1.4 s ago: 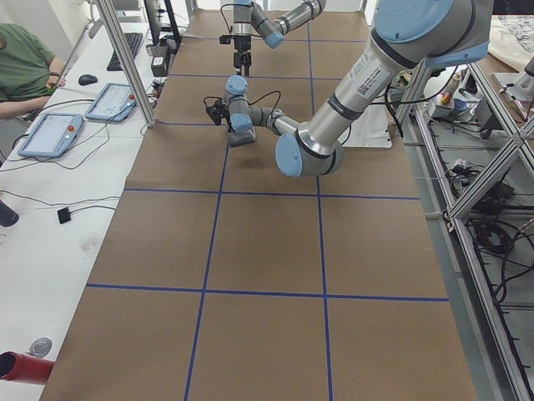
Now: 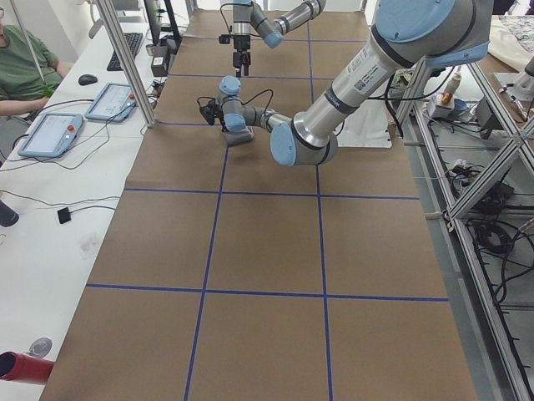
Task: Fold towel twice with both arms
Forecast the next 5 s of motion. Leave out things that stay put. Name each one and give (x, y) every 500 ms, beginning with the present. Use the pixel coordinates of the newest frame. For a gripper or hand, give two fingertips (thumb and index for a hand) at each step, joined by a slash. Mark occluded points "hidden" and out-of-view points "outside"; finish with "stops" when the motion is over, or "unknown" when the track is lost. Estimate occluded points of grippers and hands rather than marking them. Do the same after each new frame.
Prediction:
robot's left gripper: (224, 128)/(213, 114) (212, 123)/(201, 107) (197, 132)/(187, 115) (183, 166)/(179, 145) (186, 176)/(190, 158) (196, 189)/(209, 173) (214, 227)/(225, 206) (243, 263)/(248, 235) (249, 281)/(252, 252) (243, 299)/(248, 269) (237, 290)/(243, 261)
robot's right gripper: (240, 77)/(247, 75) (236, 73)/(244, 72) (230, 59)/(237, 58) (227, 46)/(232, 42) (235, 33)/(234, 23) (243, 27)/(240, 17) (258, 24)/(256, 17) (263, 15)/(263, 9) (264, 8)/(265, 2) stops

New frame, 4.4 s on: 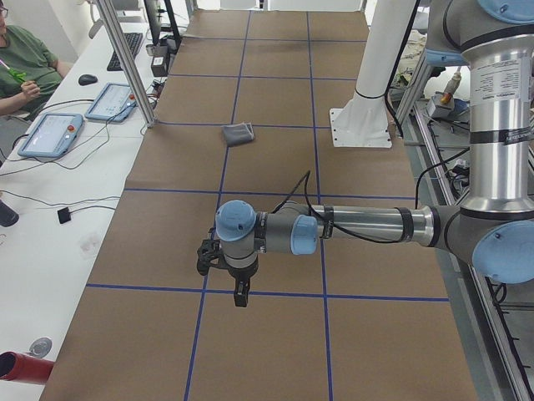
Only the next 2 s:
hand on the left: (34, 82)/(38, 86) (39, 82)/(44, 86) (44, 81)/(49, 86) (42, 73)/(47, 76) (38, 65)/(43, 66)
hand on the right: outside outside (49, 27)/(59, 23) (44, 35)/(50, 31) (38, 43)/(41, 38)
robot's left gripper: (244, 299)/(248, 269) (238, 291)/(243, 262) stops

